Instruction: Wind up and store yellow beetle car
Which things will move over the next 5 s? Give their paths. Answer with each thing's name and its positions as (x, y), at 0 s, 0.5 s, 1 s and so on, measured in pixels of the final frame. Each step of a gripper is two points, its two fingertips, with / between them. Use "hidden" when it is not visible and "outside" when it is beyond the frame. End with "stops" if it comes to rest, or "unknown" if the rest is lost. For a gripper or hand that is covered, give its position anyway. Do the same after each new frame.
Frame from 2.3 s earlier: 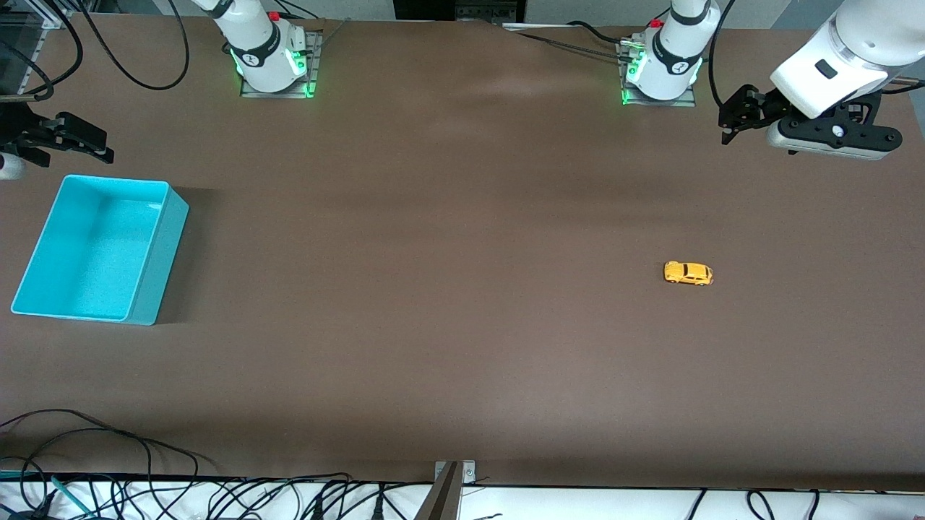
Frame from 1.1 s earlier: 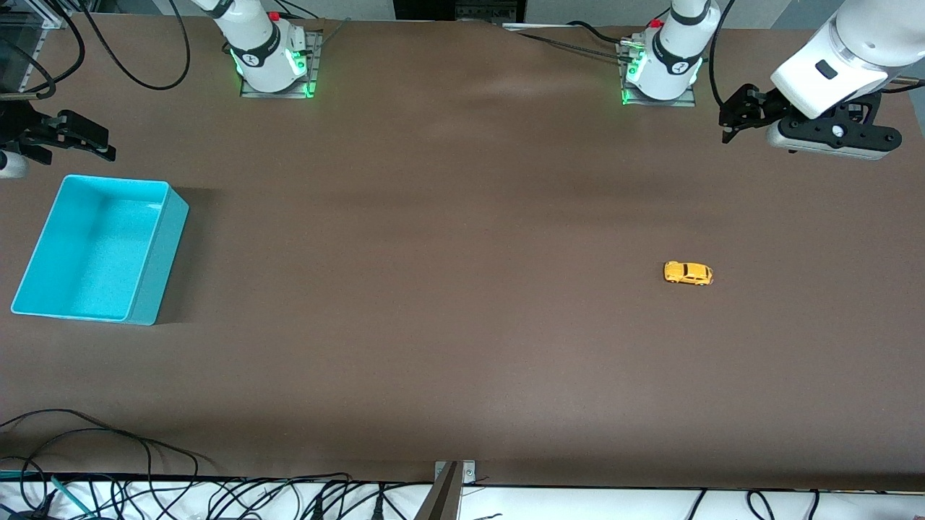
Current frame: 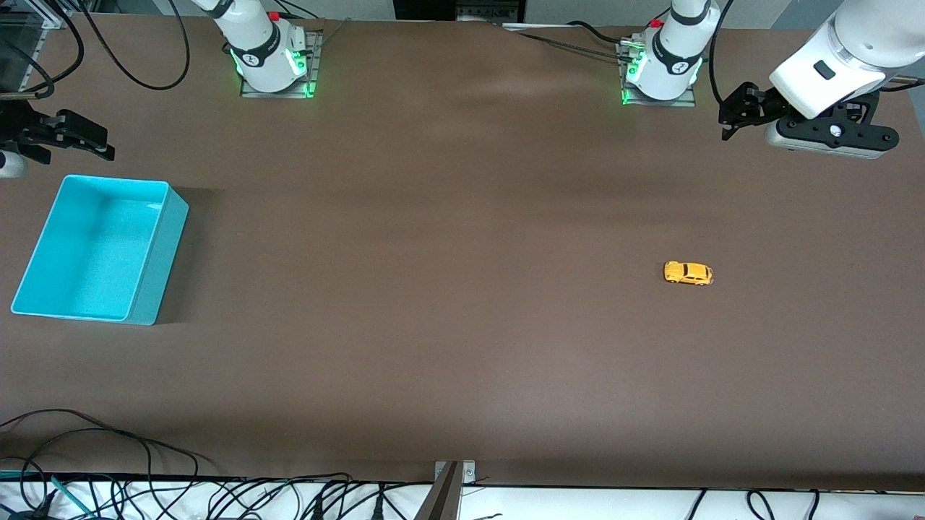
robot's left gripper: (727, 134)/(788, 143) (727, 134)/(788, 143) (727, 134)/(788, 143) (727, 134)/(787, 143) (719, 144)/(777, 153) (741, 148)/(792, 174) (758, 175)/(793, 216) (740, 212)/(759, 255) (703, 237)/(710, 276) (692, 255)/(695, 291) (691, 259)/(693, 289)

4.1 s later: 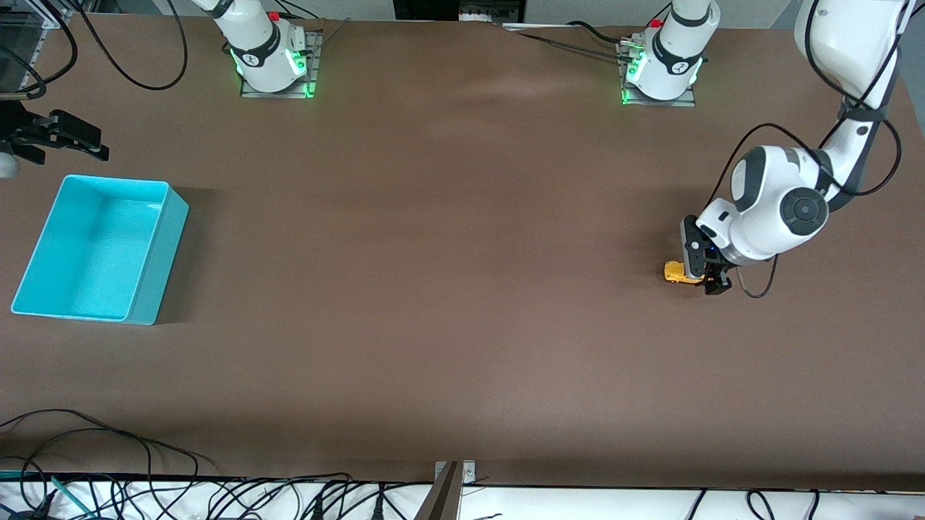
yellow beetle toy car: (688, 273) (688, 273) (688, 273) (686, 273) (683, 271) (682, 270) (705, 271) (736, 273) (768, 274) (776, 274) (676, 274)
robot's left gripper: (696, 246)/(701, 284) (692, 256)/(696, 292) (690, 263)/(691, 285) (688, 266)/(689, 283) (683, 263)/(685, 280) (682, 263)/(684, 280) (688, 263)/(689, 280) (728, 264)/(730, 282) (776, 267)/(779, 285) (781, 266)/(784, 284) (822, 249)/(826, 290)

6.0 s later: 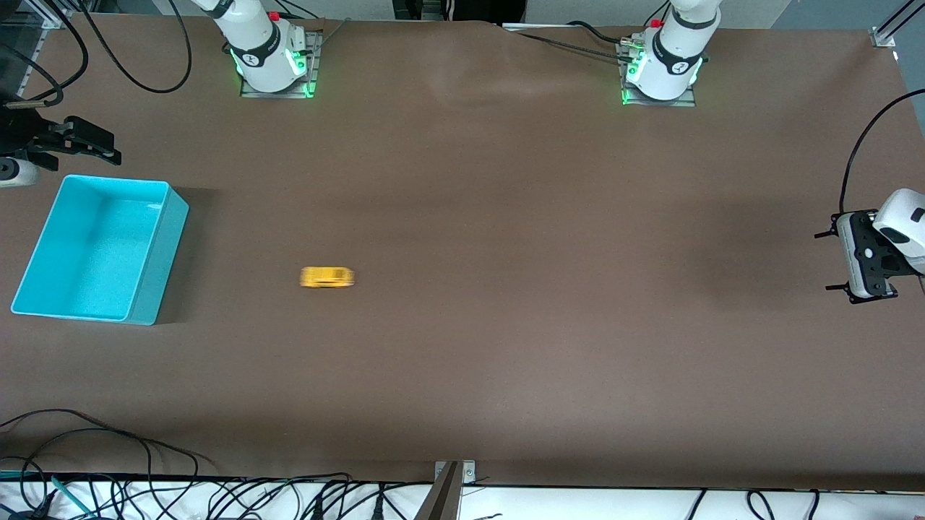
yellow beetle toy car: (327, 277) (266, 281) (212, 285) (212, 285) (212, 285) (212, 285) (212, 285) (212, 285) (212, 285) (212, 285) (211, 292)
robot's left gripper: (821, 239)/(832, 286) (821, 233)/(832, 281) (803, 215)/(820, 262) (761, 177)/(788, 222) (724, 153)/(762, 189) (726, 152)/(779, 175) (751, 163)/(807, 178) (758, 164)/(814, 176) stops
robot's right gripper: (58, 165)/(116, 159) (59, 166)/(117, 161) (59, 167)/(117, 161) (64, 170)/(121, 164) (101, 224)/(151, 204) (154, 254)/(189, 223) (182, 295)/(202, 258) (198, 309)/(211, 271) (196, 311)/(210, 275) (208, 309)/(218, 278) (210, 303)/(215, 286)

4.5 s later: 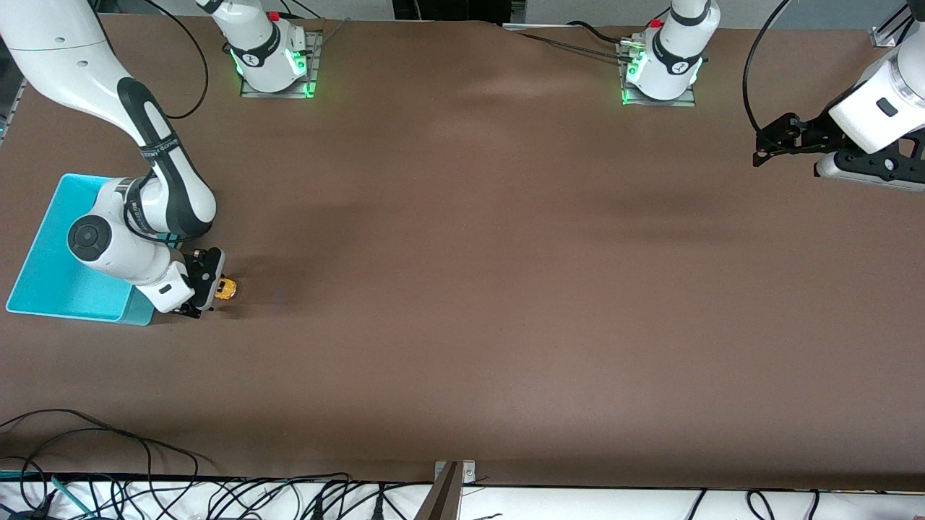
yellow beetle toy car: (212, 285) (211, 292) (208, 287) (202, 266) (167, 242) (149, 236) (134, 234) (119, 231) stops
robot's right gripper: (208, 309)/(218, 278) (210, 303)/(215, 286) (209, 296)/(214, 279) (201, 274)/(205, 256) (169, 250)/(171, 231) (117, 235)/(116, 217) (102, 238)/(100, 221) (120, 242)/(116, 226) (122, 235)/(119, 219) (122, 232)/(118, 216) (117, 239)/(108, 205)

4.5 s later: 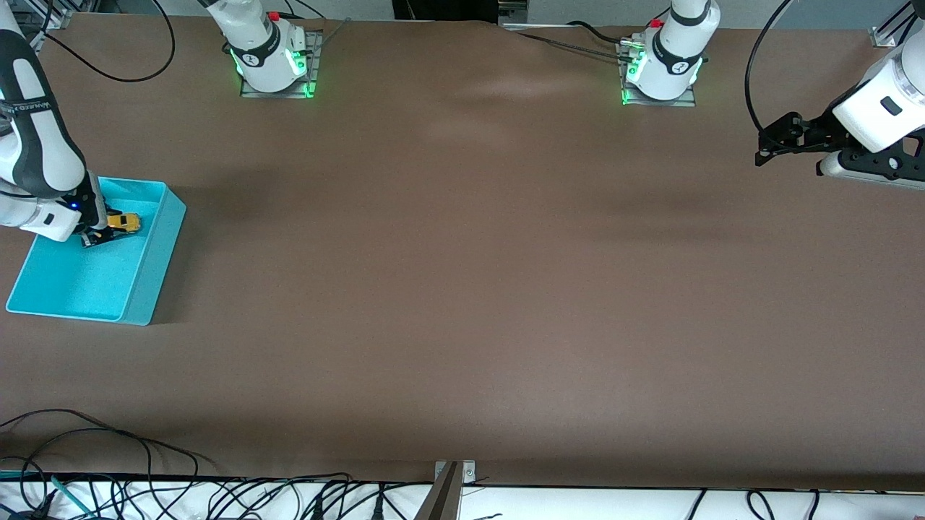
robot's right gripper: (122, 232)/(118, 216) (117, 239)/(108, 205) (98, 241)/(93, 204) (89, 239)/(99, 196) (98, 239)/(126, 198) (112, 209)/(161, 181) (98, 182)/(155, 169) (107, 167)/(164, 158) (105, 168)/(162, 158) stops

